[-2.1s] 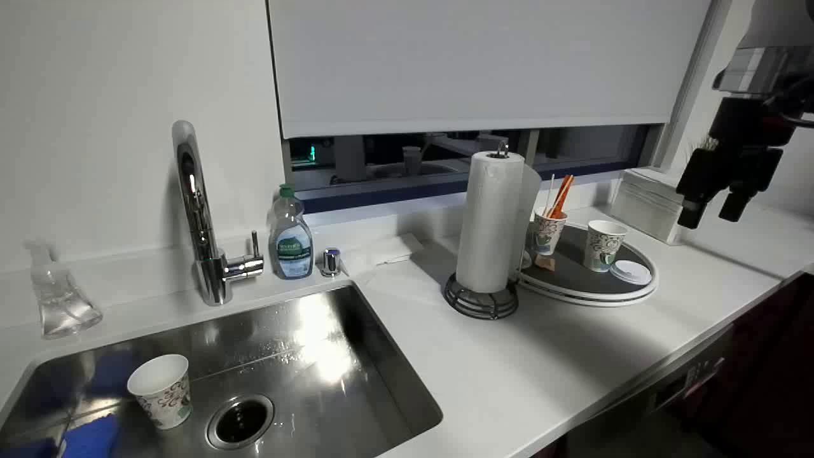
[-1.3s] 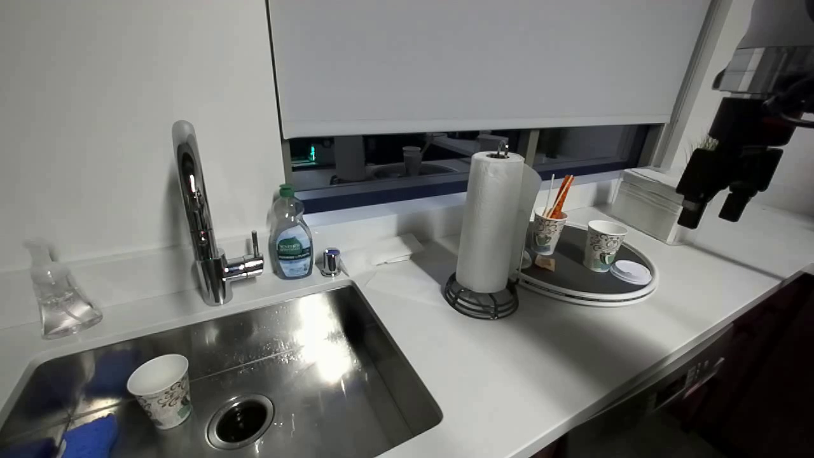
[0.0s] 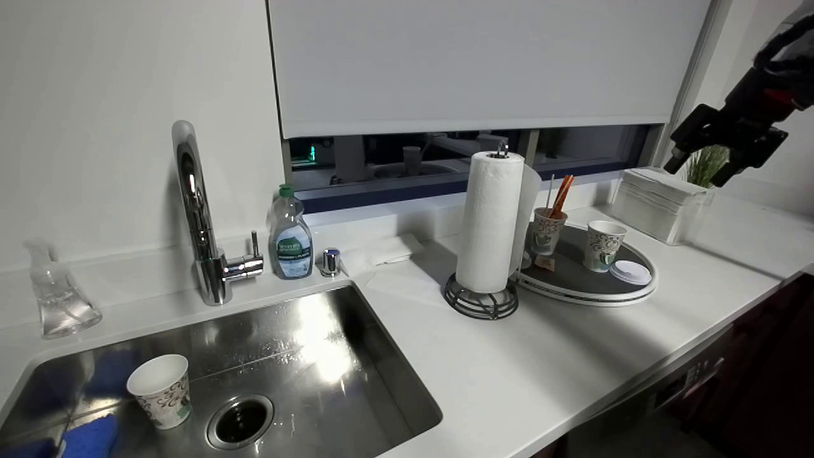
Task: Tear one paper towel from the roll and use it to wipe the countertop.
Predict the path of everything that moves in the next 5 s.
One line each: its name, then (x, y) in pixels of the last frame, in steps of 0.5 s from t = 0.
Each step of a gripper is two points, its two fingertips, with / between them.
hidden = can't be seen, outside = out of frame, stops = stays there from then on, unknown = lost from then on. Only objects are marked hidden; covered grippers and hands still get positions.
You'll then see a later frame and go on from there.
white paper towel sheet: (519, 218) (519, 218) (519, 218) (519, 218) (519, 218) (520, 218) (525, 207) (529, 201) (531, 202) (536, 212) (547, 211)
paper towel roll on wire holder: (488, 232) (488, 232) (488, 232) (488, 232) (488, 232) (488, 232) (489, 229) (492, 227) (496, 225) (511, 226) (495, 222)
gripper: (712, 184)/(670, 173) (693, 162)/(653, 151) (634, 157)/(596, 147) (580, 171)/(545, 163) (561, 180)/(534, 175) (547, 188)/(540, 186) (541, 167)/(541, 167) (558, 138)/(558, 138) (571, 176)/(570, 176) (574, 219)/(574, 219) (596, 235)/(596, 235)

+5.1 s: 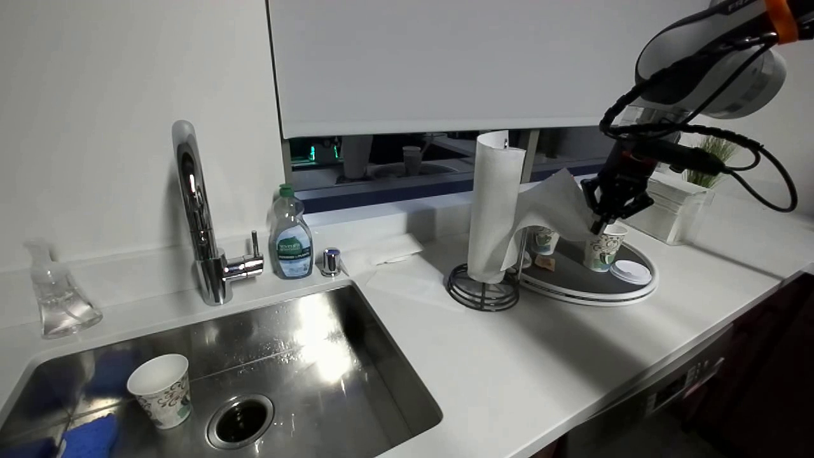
white paper towel sheet: (548, 211) (580, 240) (633, 284) (701, 276) (734, 176) (622, 202) (563, 227) (533, 262) (521, 322) (550, 331) (570, 328)
gripper: (597, 234)/(596, 234) (638, 282)/(638, 282) (724, 330)/(723, 330) (770, 220)/(770, 220) (773, 110)/(772, 110) (634, 143)/(634, 143) (593, 165)/(593, 165) (565, 216)/(565, 215) (565, 297)/(565, 297) (608, 321)/(607, 321) (626, 300)/(625, 300)

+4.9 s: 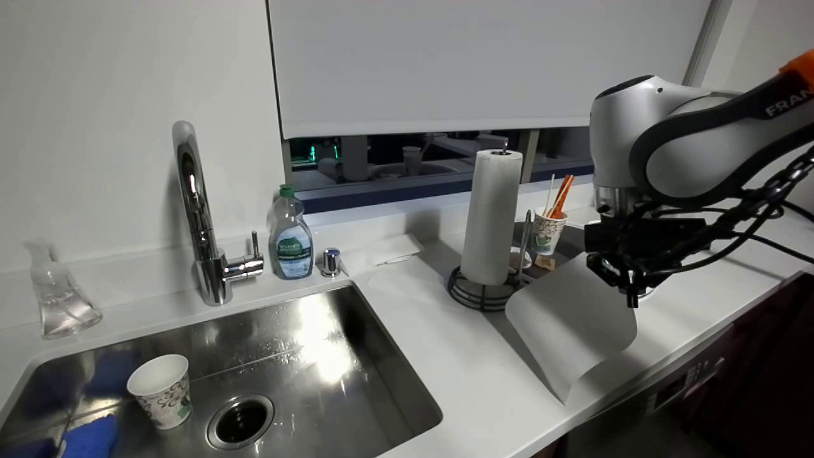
white paper towel sheet: (572, 326) (553, 344) (533, 362) (526, 371) (527, 374) (525, 374) (546, 374) (619, 371) (663, 360) (649, 356) (614, 353)
gripper: (631, 303)/(631, 302) (553, 289)/(553, 289) (517, 309)/(517, 309) (534, 355)/(534, 355) (530, 351)/(530, 350) (514, 350)/(513, 350) (528, 360)/(528, 359) (608, 357)/(608, 357) (660, 346)/(660, 346) (623, 346)/(623, 346) (534, 348)/(533, 348)

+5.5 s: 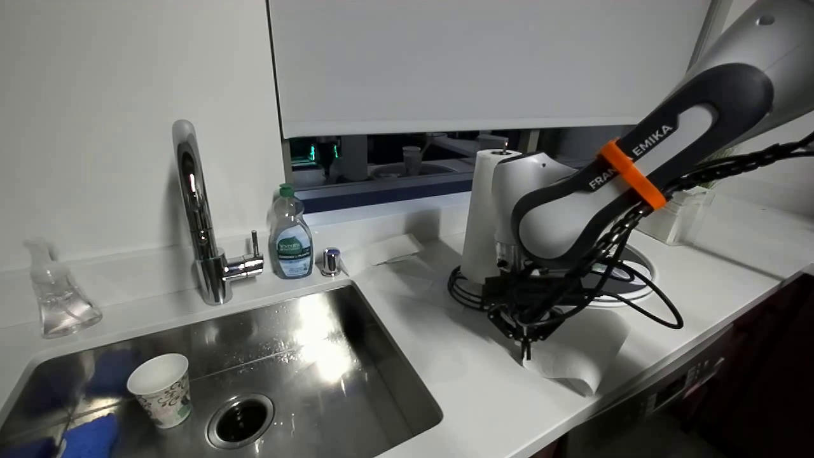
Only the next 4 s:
white paper towel sheet: (576, 350) (591, 353) (635, 358) (636, 361) (593, 369) (587, 379) (587, 357) (552, 305) (532, 274)
gripper: (525, 353)/(524, 353) (538, 354)/(538, 354) (586, 353)/(585, 353) (573, 321)/(572, 321) (509, 321)/(508, 321) (525, 332)/(525, 332) (560, 285)/(559, 285) (541, 223)/(540, 223) (525, 253)/(519, 263)

